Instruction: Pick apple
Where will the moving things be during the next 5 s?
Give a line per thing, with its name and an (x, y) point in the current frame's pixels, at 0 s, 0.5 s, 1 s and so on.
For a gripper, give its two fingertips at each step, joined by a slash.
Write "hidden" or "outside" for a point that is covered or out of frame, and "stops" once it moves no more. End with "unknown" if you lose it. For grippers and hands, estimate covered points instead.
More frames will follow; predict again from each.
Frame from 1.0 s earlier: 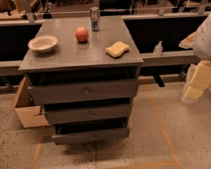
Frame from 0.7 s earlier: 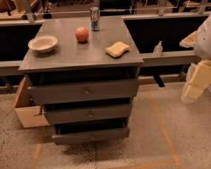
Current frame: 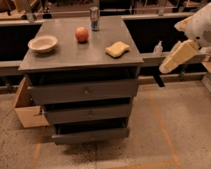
robot gripper: (162, 70)/(175, 26) (142, 59)/(157, 21) (122, 48)/(139, 16) (116, 46)/(134, 14) (104, 41)/(123, 9) (95, 37)/(115, 10) (88, 36)/(107, 12) (82, 37)/(100, 16) (78, 41)/(97, 21) (77, 42)/(94, 24) (75, 39)/(90, 24)

